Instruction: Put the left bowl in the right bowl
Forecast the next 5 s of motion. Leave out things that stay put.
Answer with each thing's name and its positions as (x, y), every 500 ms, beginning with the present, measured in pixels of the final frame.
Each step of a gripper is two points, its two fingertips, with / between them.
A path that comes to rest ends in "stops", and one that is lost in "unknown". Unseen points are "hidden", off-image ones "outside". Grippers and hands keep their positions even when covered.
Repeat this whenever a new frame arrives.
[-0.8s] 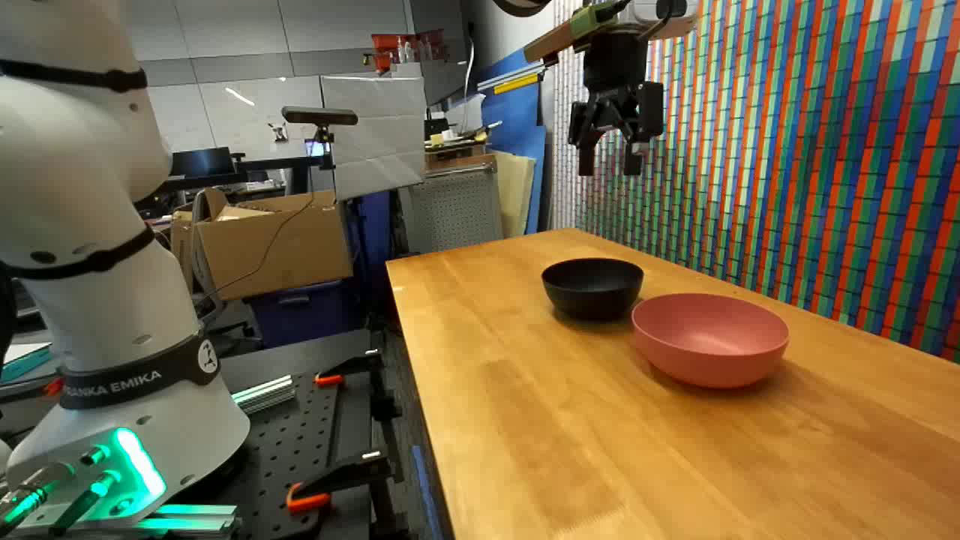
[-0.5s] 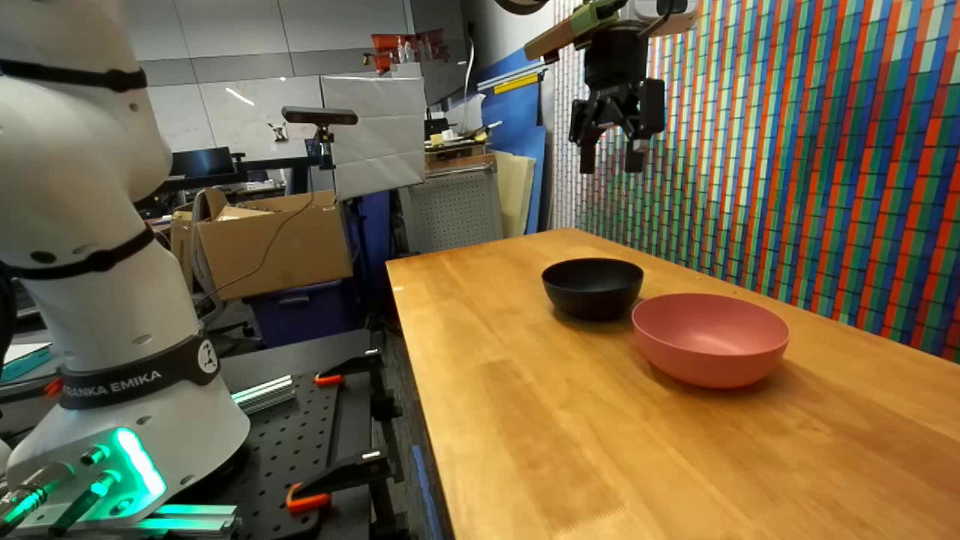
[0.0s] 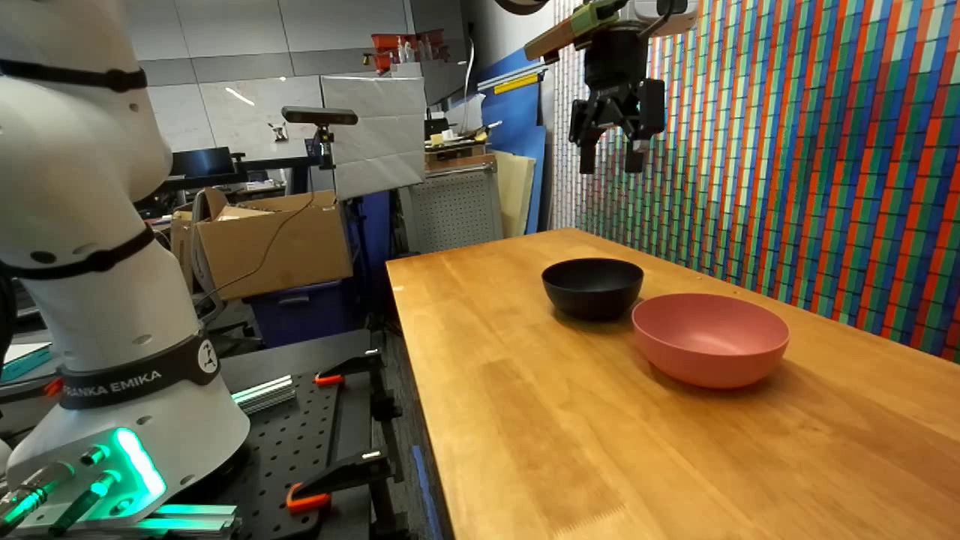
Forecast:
black bowl: (593, 288) (593, 288) (593, 288) (593, 288) (593, 288) (604, 286) (625, 283) (666, 257) (705, 235) (706, 269) (707, 303)
gripper: (634, 173)/(590, 175) (657, 149)/(617, 154) (654, 198)/(619, 201) (657, 255)/(623, 254) (653, 291)/(624, 286) (640, 306)/(631, 304) (648, 293)/(644, 292) (701, 244)/(699, 244) (753, 218)/(751, 219) (775, 261)/(772, 261) (731, 314)/(728, 313)

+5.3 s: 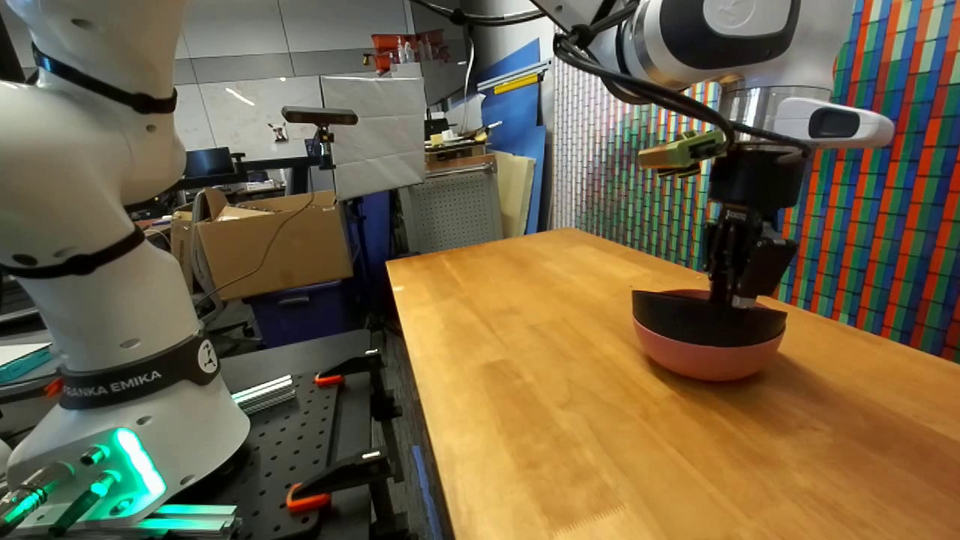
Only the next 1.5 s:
gripper: (734, 330)/(719, 318) (820, 208)/(763, 206) (759, 146)/(703, 149) (726, 141)/(672, 148)

